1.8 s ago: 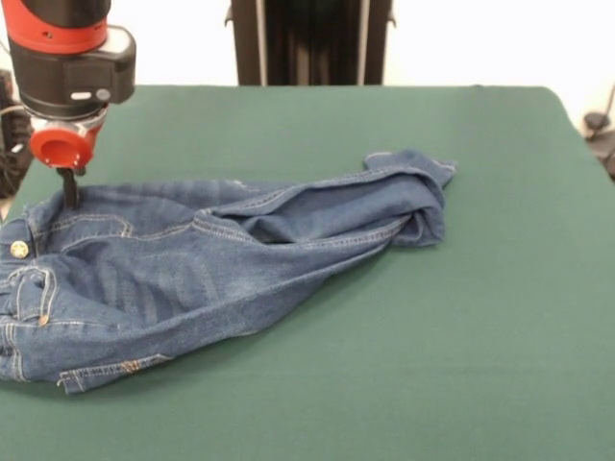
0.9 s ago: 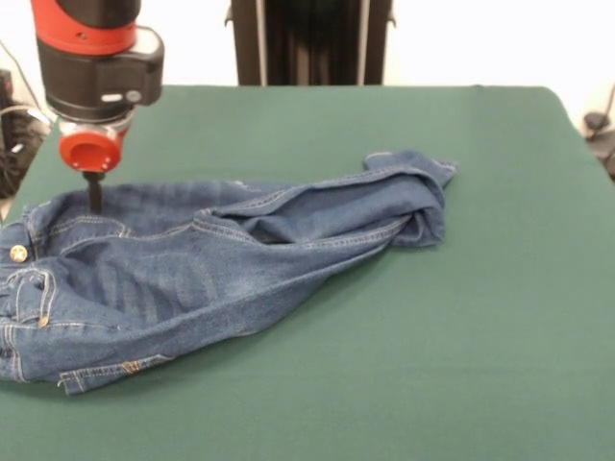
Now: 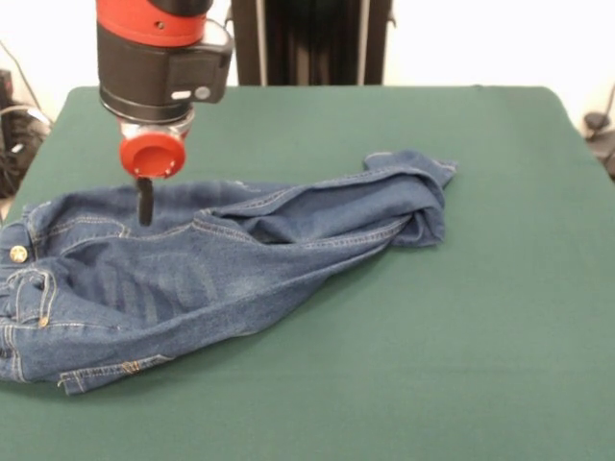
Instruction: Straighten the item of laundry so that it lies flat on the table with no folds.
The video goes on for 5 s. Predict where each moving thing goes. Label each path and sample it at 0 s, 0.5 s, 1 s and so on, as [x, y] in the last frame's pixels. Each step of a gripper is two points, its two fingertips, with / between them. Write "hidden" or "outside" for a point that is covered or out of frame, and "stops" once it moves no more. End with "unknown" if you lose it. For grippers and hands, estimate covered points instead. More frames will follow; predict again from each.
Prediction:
blue denim jeans: [200, 263] [200, 263] [200, 264] [201, 266] [201, 266] [201, 266] [200, 266] [199, 265] [197, 267] [196, 277] [197, 292]
gripper: [142, 217]/[140, 191] [168, 237]/[163, 210] [199, 260]/[193, 233] [245, 269]/[237, 241] [308, 279]/[296, 251] [315, 280]/[304, 252] [269, 278]/[262, 252] [260, 263]/[260, 263] [271, 268]/[271, 268] [284, 285]/[284, 285] [276, 315]/[276, 315]

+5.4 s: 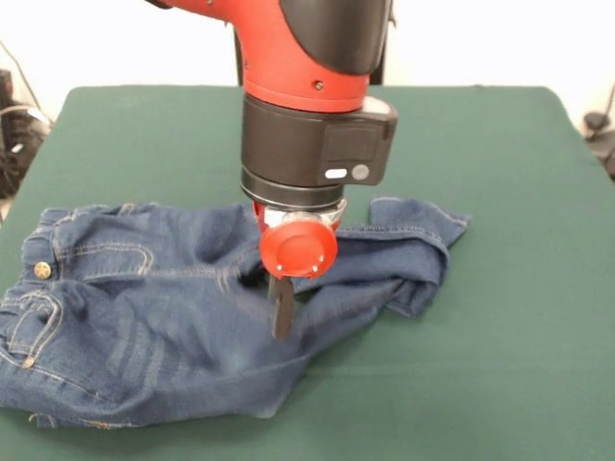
gripper: [272, 327]/[270, 310] [264, 322]/[260, 292] [270, 301]/[264, 271] [359, 286]/[348, 256] [385, 255]/[378, 224] [353, 238]/[351, 209] [339, 229]/[340, 200] [314, 270]/[317, 244] [320, 267]/[320, 267] [336, 251]/[336, 251] [365, 213]/[365, 213]

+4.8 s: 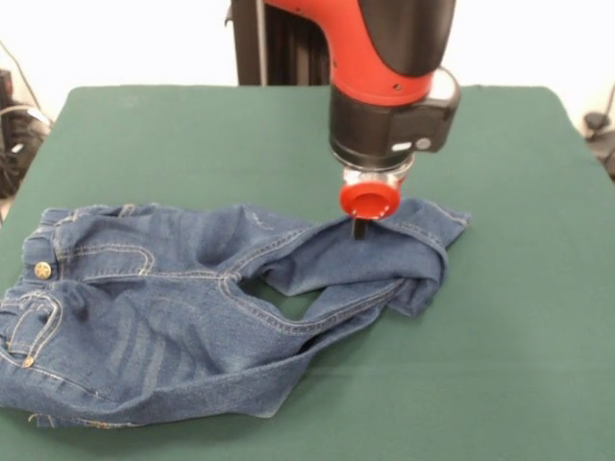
gripper: [355, 229]/[355, 229] [371, 207]/[371, 207] [366, 206]/[366, 204] [349, 216]/[349, 187] [362, 218]/[362, 189] [418, 221]/[414, 193] [418, 217]/[415, 191] [392, 208]/[392, 184] [399, 209]/[399, 185] [397, 214]/[400, 191] [384, 207]/[391, 186]

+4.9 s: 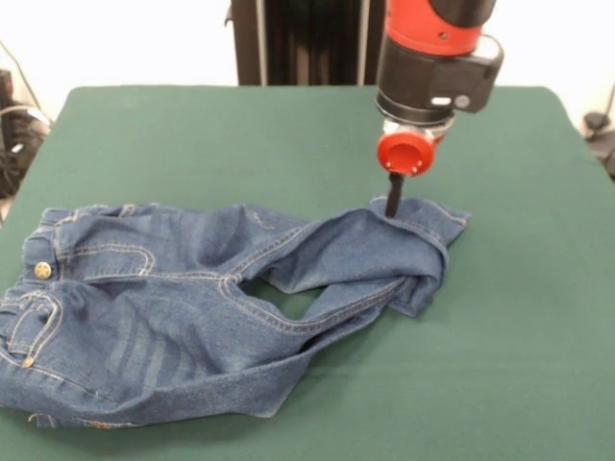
blue denim jeans: [202, 302] [202, 302] [202, 302] [202, 302] [202, 301] [202, 301] [201, 301] [200, 310] [203, 325] [213, 328] [229, 316]
gripper: [385, 211]/[391, 189] [395, 201]/[401, 180] [411, 207]/[417, 186] [398, 228]/[406, 209] [393, 232]/[401, 213] [391, 229]/[394, 221] [387, 229]/[387, 229] [391, 247]/[391, 247] [407, 281]/[407, 281] [441, 281]/[441, 281] [484, 243]/[484, 243]

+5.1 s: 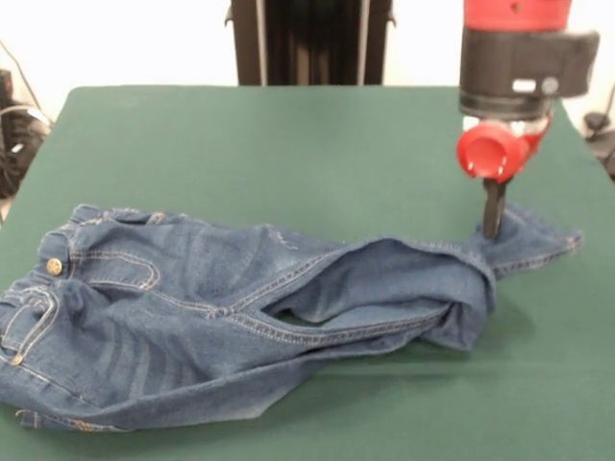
blue denim jeans: [233, 313] [230, 300] [221, 305] [216, 311] [218, 312] stops
gripper: [485, 239]/[485, 239] [468, 177]/[468, 177] [379, 224]/[379, 224] [393, 244]/[393, 244] [414, 248]/[414, 248] [414, 251]/[414, 251] [412, 250]/[412, 250] [375, 253]/[405, 244] [384, 250]/[415, 242] [411, 224]/[446, 217] [439, 211]/[479, 203]

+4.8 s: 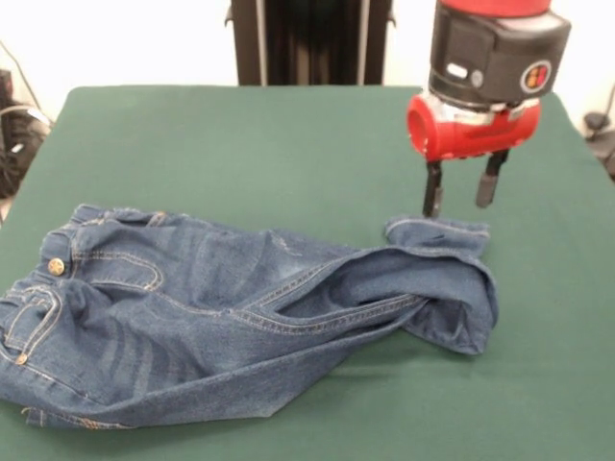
blue denim jeans: [220, 315] [220, 315] [220, 315] [220, 315] [221, 316] [221, 316] [221, 316] [220, 313] [222, 308] [226, 293] [219, 283]
gripper: [431, 213]/[469, 206] [452, 213]/[488, 200] [448, 210]/[470, 191] [467, 252]/[482, 229] [472, 283]/[484, 259] [462, 291]/[474, 268] [459, 274]/[460, 273] [451, 265]/[451, 265] [460, 238]/[460, 238] [409, 141]/[409, 141] [351, 99]/[351, 99]

